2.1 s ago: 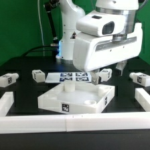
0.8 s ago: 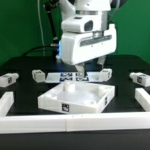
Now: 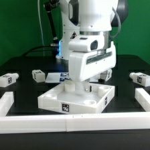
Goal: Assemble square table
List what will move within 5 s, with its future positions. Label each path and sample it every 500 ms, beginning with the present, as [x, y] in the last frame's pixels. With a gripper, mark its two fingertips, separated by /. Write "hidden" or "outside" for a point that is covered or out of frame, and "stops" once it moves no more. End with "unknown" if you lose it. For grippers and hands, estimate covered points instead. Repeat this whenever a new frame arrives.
white square tabletop: [78, 97] [78, 97] [73, 98] [72, 98] [74, 98] [82, 100] [99, 101] [103, 102] [114, 103] stops
gripper: [89, 92]/[100, 86] [88, 95]/[98, 89] [92, 93]/[94, 92] [92, 93]/[93, 92] [93, 93]/[94, 92] [97, 93]/[98, 92] [103, 92]/[103, 92] [104, 94]/[103, 93] [113, 94]/[113, 94] [114, 97]/[111, 92] [115, 99]/[110, 91]

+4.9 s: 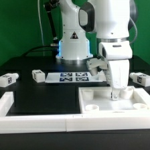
gripper: [115, 99]/[110, 91] [115, 98]/[111, 90] [132, 78]/[134, 73] [147, 72]/outside outside [146, 72]/outside [137, 72]/outside [141, 75]/outside [140, 77]/outside [136, 80]/outside [141, 79]/[147, 79]

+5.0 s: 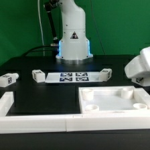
white table leg with tags: [140, 79] [140, 79] [131, 62] [128, 64] [126, 50] [128, 45] [135, 31] [129, 52] [132, 58] [124, 59] [119, 63]
gripper: [141, 79]/[147, 79] [141, 79]/[147, 79] [132, 63]/[140, 62] [125, 55]/[133, 54] [121, 42]/[130, 41] [123, 43]/[133, 42] [129, 22]/[142, 22] [122, 39]/[134, 39] [125, 51]/[136, 50] [114, 48]/[125, 47] [111, 53]/[122, 52]

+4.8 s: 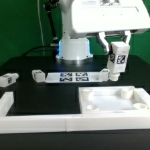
white table leg with tags: [118, 60] [120, 67] [124, 73] [136, 75] [140, 81] [142, 86] [143, 87] [142, 87] [141, 90] [141, 92] [141, 92]
gripper: [111, 53]/[122, 52] [113, 62]/[124, 61] [114, 68]/[125, 66] [129, 68]/[140, 66] [132, 76]/[143, 73] [137, 80]/[148, 78] [137, 81]/[148, 79] [135, 81]/[146, 79] [134, 83]/[145, 80] [134, 86]/[145, 84] [127, 89]/outside

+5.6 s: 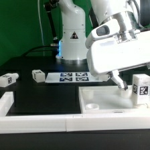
gripper: [126, 89]/outside [132, 81]/outside [135, 81]/outside [133, 81]/outside [133, 85]/outside [132, 89]/outside [135, 87]/[148, 85] [135, 87]/[148, 87] [142, 87]/[149, 89] [133, 86]/outside [129, 89]/outside

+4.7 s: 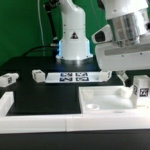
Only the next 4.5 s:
gripper: [131, 87]/outside [128, 92]/outside [133, 91]/outside [136, 91]/[148, 91] [143, 89]/outside [136, 88]/outside [128, 91]/outside [133, 90]/outside [139, 88]/outside [143, 88]/[149, 92]

